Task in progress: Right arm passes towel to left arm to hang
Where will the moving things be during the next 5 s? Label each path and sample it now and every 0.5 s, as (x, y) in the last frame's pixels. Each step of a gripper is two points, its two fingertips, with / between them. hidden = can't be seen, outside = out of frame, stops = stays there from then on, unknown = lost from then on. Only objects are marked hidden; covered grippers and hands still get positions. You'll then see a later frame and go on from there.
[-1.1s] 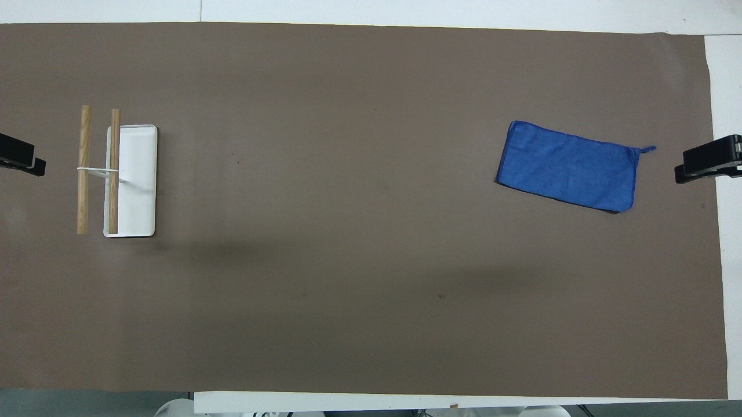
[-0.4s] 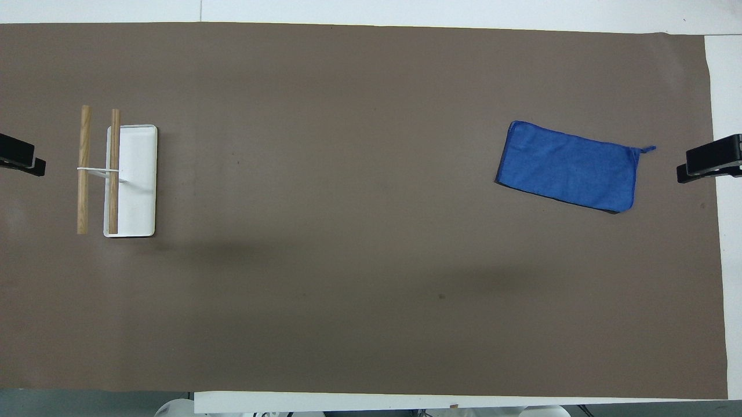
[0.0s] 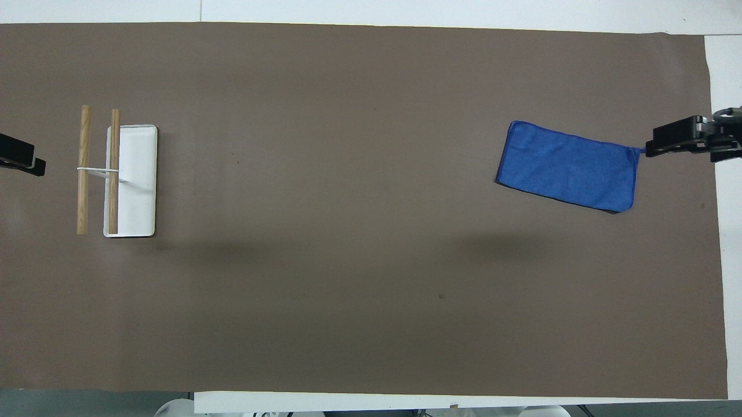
blue towel: (569, 166) (569, 166) (569, 166) (569, 166) (569, 166) (567, 166) (551, 164) (501, 159) (410, 158) (358, 154) (350, 158)
robot's left gripper: (37, 168)/outside (36, 169)/outside (36, 169)/outside (36, 169)/outside (37, 169)/outside (37, 169)/outside (37, 169)/outside (56, 177)/outside (225, 154)/(183, 199) (298, 130)/(275, 187) (316, 113)/(296, 164)
robot's right gripper: (705, 153)/(645, 148) (610, 152)/(571, 141) (590, 172)/(551, 165) (590, 183)/(552, 180) (584, 189)/(552, 187) (572, 187)/(565, 187) (572, 171)/(570, 171) (514, 148)/(512, 146) (429, 135)/(427, 132) (374, 137)/(373, 134) (369, 141)/(368, 137)

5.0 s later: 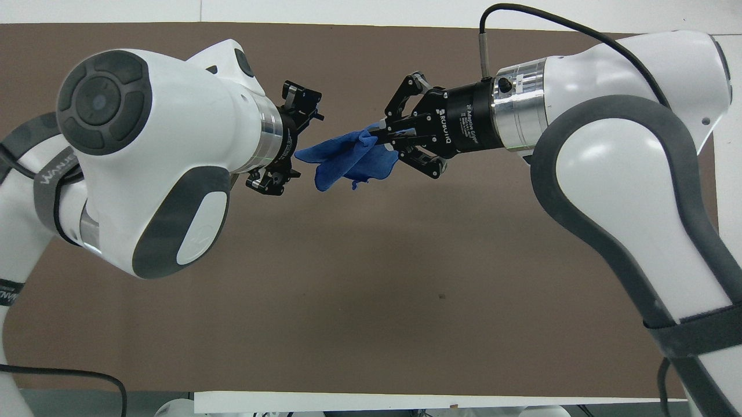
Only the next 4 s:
blue towel: (350, 158) (352, 158) (329, 163) (265, 178) (220, 161) (122, 139) (94, 141) (89, 147) (110, 149)
robot's left gripper: (315, 113)/(295, 166) (319, 133)/(310, 154) (310, 148)/(309, 149) (261, 155)/(260, 156) (155, 130)/(154, 131) (70, 113)/(69, 114) (8, 114)/(7, 115) outside outside
robot's right gripper: (369, 141)/(368, 137) (369, 141)/(367, 137) (369, 141)/(367, 137) (421, 167)/(395, 127) (634, 168)/(584, 150) outside/(678, 162) outside/(710, 176) outside/(692, 191) outside/(695, 195)

